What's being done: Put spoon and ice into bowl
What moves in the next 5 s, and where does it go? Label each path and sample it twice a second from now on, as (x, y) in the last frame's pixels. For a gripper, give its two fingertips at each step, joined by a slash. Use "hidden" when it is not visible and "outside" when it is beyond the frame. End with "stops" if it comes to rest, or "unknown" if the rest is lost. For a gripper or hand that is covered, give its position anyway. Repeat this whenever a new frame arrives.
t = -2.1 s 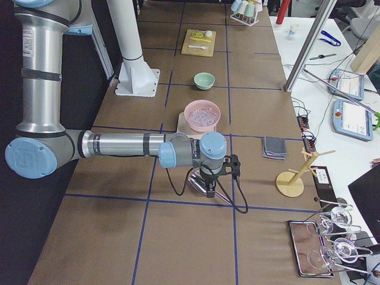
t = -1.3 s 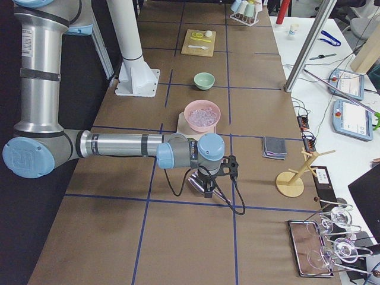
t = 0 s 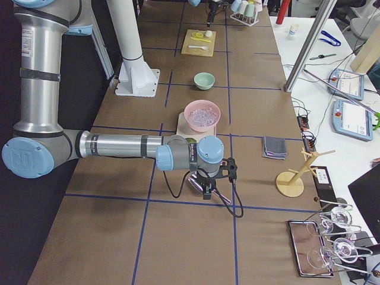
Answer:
white plastic spoon: (198, 47) (198, 47) (198, 47) (198, 47) (198, 49) (199, 56) (199, 62) (199, 69) (199, 76) stops
robot's left gripper: (209, 26)/(206, 31) (204, 39)/(201, 45) (199, 44)/(196, 50) (197, 48)/(196, 50) (197, 48)/(196, 49) (198, 51)/(197, 52) (198, 63)/(197, 64) (197, 73)/(196, 74) (198, 78)/(197, 79) (200, 78)/(199, 79) (203, 75)/(200, 80)

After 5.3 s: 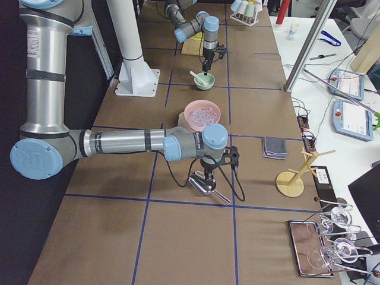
clear ice cube: (202, 116) (202, 116) (202, 116) (202, 116) (202, 116) (202, 116) (202, 116) (201, 98) (201, 79) (202, 82) hidden
robot's left gripper: (209, 71)/(206, 76) (217, 53)/(214, 58) (220, 45)/(218, 50) (221, 44)/(218, 49) (221, 44)/(218, 49) (221, 43)/(218, 49) (221, 43)/(218, 49) (220, 43)/(217, 49) stops
robot's right gripper: (208, 160)/(208, 179) (209, 115)/(206, 130) (204, 100)/(201, 113) (203, 102)/(201, 115) (203, 105)/(201, 117) (203, 108)/(201, 118) (203, 112)/(203, 115) (205, 88)/(204, 92) (203, 74)/(202, 77) (204, 74)/(203, 78) (208, 70)/(204, 81)

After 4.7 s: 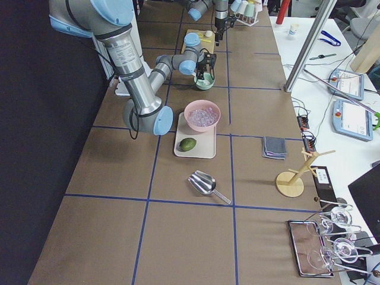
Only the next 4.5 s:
robot's left gripper: (219, 42)/(216, 48) (219, 37)/(216, 42) (226, 17)/(221, 23) outside/(223, 4) outside outside outside/(209, 2) stops
robot's right gripper: (205, 72)/(203, 79) (211, 77)/(207, 89) (217, 112)/(215, 127) (218, 158)/(221, 177) (213, 173)/(217, 193) (211, 177)/(215, 198) (212, 178)/(216, 199) (217, 173)/(222, 193) (220, 174)/(225, 194) (219, 179)/(224, 198)

